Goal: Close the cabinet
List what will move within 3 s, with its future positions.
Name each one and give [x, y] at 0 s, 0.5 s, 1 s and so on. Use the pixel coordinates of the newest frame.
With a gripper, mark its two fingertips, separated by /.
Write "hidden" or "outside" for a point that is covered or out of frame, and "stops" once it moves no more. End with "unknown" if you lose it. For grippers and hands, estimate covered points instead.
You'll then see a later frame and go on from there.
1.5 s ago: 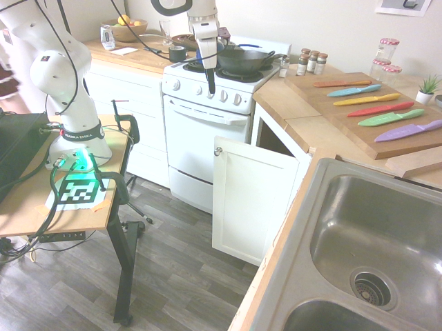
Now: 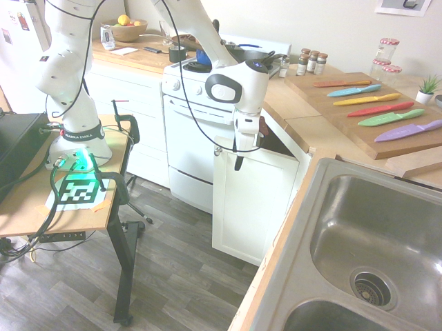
white cabinet door: [249, 202] [249, 202] [249, 202] [249, 202] [250, 202] [256, 195] [265, 188]
gripper: [237, 165]/[236, 152] [237, 166]/[235, 153] [238, 163]/[236, 155] [237, 158]/[237, 157] [237, 151]/[237, 151] [242, 140]/[242, 140] [261, 122]/[261, 122]

